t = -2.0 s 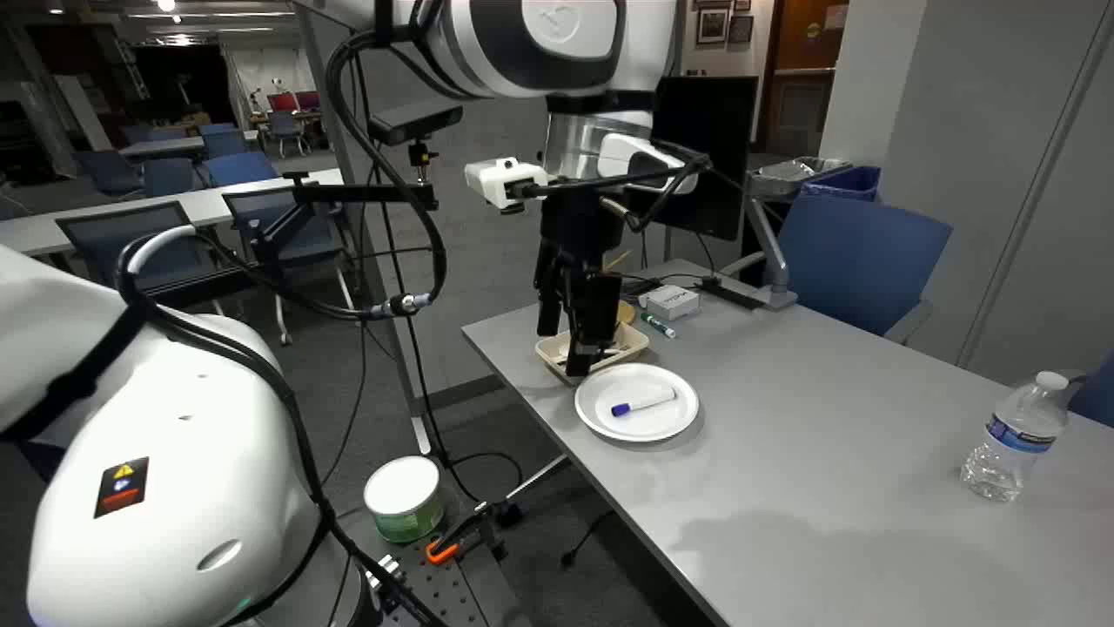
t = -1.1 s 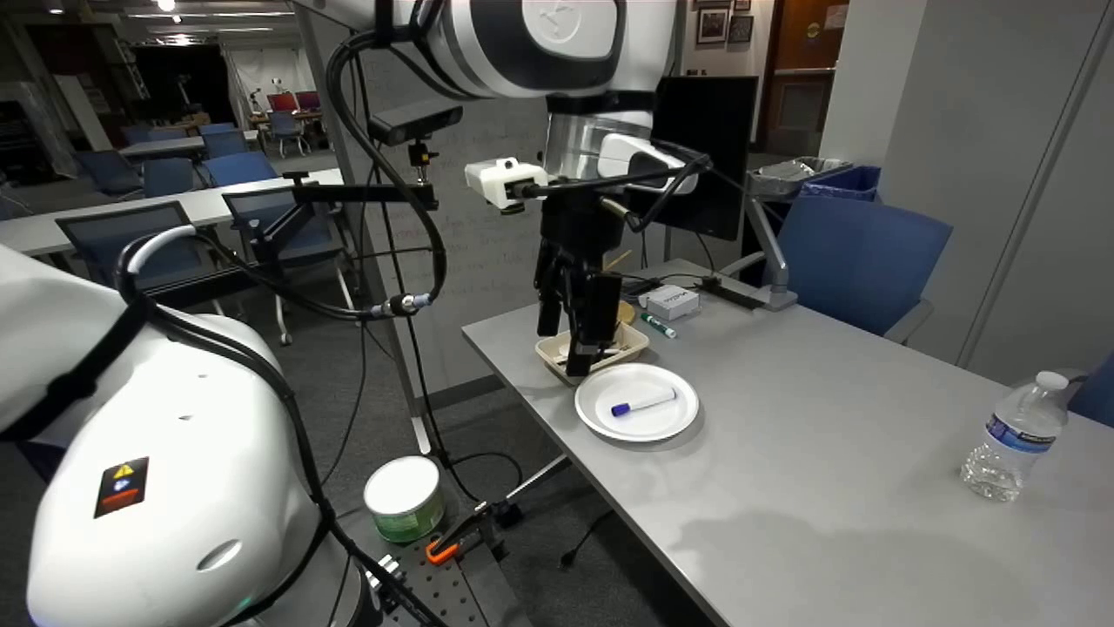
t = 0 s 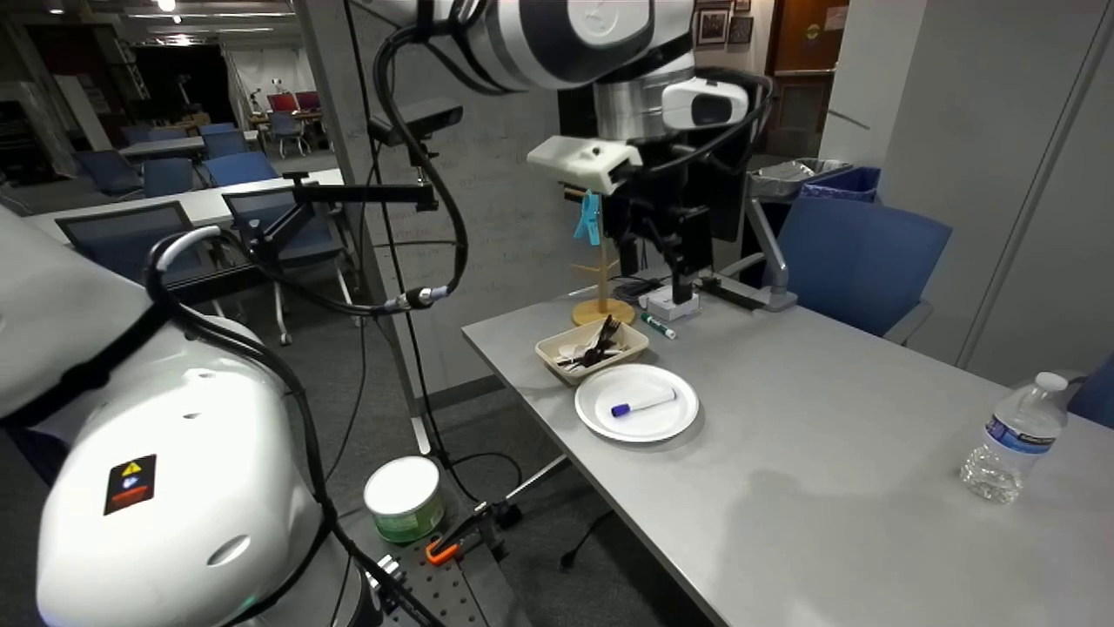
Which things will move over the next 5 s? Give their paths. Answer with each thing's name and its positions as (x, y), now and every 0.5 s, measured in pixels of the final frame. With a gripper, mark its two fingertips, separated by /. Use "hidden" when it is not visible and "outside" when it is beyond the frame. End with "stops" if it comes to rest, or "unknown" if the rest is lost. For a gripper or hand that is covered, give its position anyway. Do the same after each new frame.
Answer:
gripper: (683, 300)/(634, 275) (716, 259)/(665, 241) (713, 267)/(663, 248) (668, 300)/(627, 279) (636, 327)/(602, 307) (641, 333)/(607, 312) (652, 368)/(619, 345) (656, 388)/(625, 364) (663, 410)/(633, 385) (657, 411)/(640, 397) (655, 409)/(648, 403)

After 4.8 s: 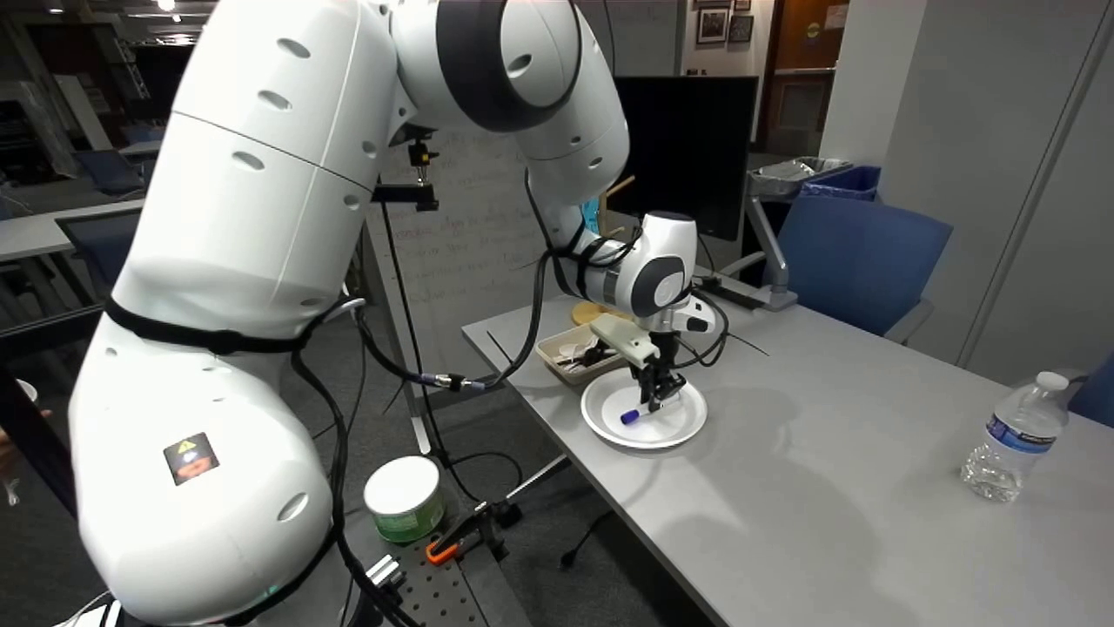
white marker with blue cap: (651, 408) (653, 406) (665, 387) (710, 391) (734, 420) (740, 451) (747, 469) stops
gripper: (654, 408)/(646, 402) (655, 408)/(648, 402) (656, 388)/(649, 382) (716, 389)/(707, 381) (745, 427)/(736, 418) (740, 461)/(732, 452) (754, 471)/(744, 459) (765, 477)/(735, 442) (753, 436)/(716, 400) (721, 382)/(679, 350) (703, 346)/(657, 316)

